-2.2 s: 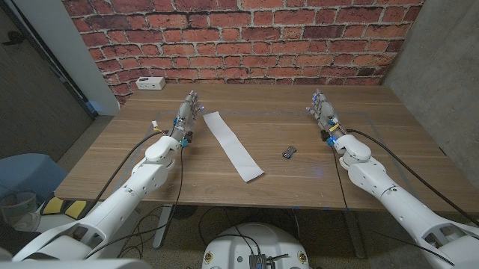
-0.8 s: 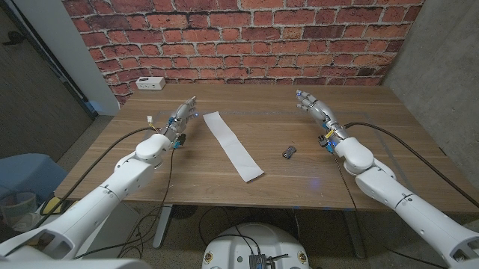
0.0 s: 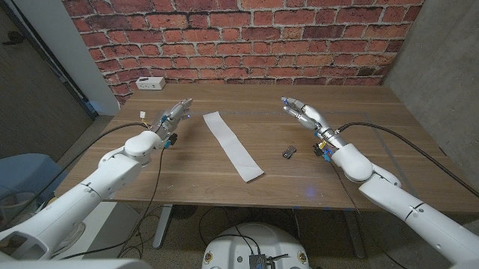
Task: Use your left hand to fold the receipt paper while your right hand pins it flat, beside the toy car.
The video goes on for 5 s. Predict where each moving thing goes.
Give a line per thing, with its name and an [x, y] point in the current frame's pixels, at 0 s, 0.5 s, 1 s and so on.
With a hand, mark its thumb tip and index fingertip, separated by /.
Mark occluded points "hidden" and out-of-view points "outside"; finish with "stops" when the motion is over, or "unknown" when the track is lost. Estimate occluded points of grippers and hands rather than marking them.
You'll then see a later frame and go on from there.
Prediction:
left hand: [189, 117] [185, 117] [182, 117] [179, 117] [177, 116] [176, 114] [175, 112] [179, 110] [184, 109] [192, 109] [200, 109]
right hand: [284, 109]/[282, 99] [277, 115]/[274, 104] [269, 123]/[265, 112] [261, 131]/[255, 120] [253, 139]/[246, 128] [247, 149]/[239, 139] [242, 160]/[234, 150] [240, 169]/[233, 160] [240, 174]/[232, 166] stops

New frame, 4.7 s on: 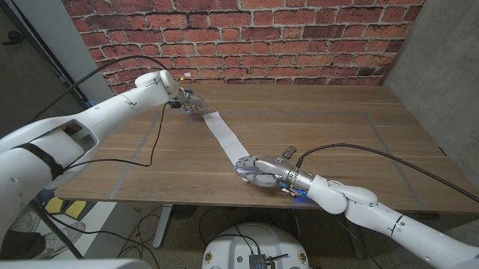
left hand: [196, 109] [203, 109] [205, 109] [209, 110] [213, 110] [216, 112] [216, 112] [215, 112] [214, 112] [215, 110] [221, 108]
right hand: [240, 176]/[233, 168] [240, 174]/[234, 167] [242, 173]/[235, 167] [243, 172]/[237, 165] [245, 171]/[240, 164] [247, 170]/[241, 164] [248, 169]/[242, 162] [249, 169]/[243, 163] [250, 170]/[244, 168] stops

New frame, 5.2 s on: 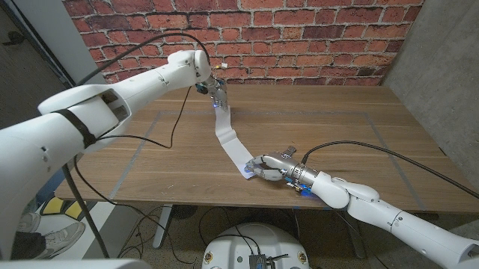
white receipt paper: [231, 142] [231, 139] [239, 137] [238, 135] [235, 134] [232, 135] [232, 136] [234, 137] [236, 139] [238, 143] [240, 146]
left hand: [224, 107] [231, 105] [239, 101] [239, 99] [237, 96] [238, 101] [240, 105] [245, 109] [251, 118] [255, 127] [259, 135]

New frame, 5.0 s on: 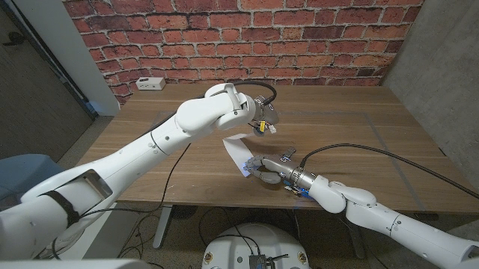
white receipt paper: [240, 146] [242, 151] [246, 152] [251, 153] stops
left hand: [259, 135] [262, 139] [262, 141] [261, 141] [260, 139] [257, 136] [252, 132] [247, 128] [245, 129] [245, 133] [244, 136]
right hand: [249, 170]/[245, 167] [251, 172]/[245, 168] [255, 171]/[250, 168] [258, 164]/[254, 161] [266, 154]/[261, 150] [267, 154]/[261, 149] [262, 159]/[255, 154] [258, 165]/[250, 158] [255, 167]/[248, 161] stops

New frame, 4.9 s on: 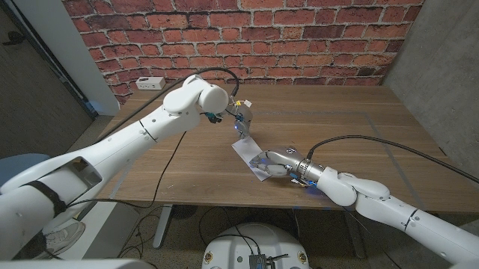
white receipt paper: [252, 157] [252, 157] [252, 157] [254, 158] [258, 160] stops
left hand: [244, 135] [242, 137] [241, 137] [243, 140] [244, 143] [248, 140] [253, 136] [253, 138] [253, 140] [254, 145] [254, 146]

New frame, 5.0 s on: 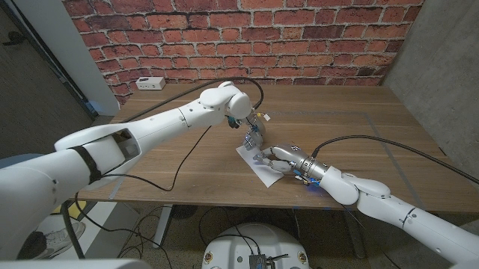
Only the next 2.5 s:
left hand: [254, 146] [254, 143] [258, 134] [261, 120] [259, 113] [253, 105]
right hand: [262, 161]/[254, 158] [262, 161]/[254, 158] [261, 160]/[253, 157] [260, 158]/[251, 155] [259, 142]/[251, 137] [269, 122]/[262, 113]

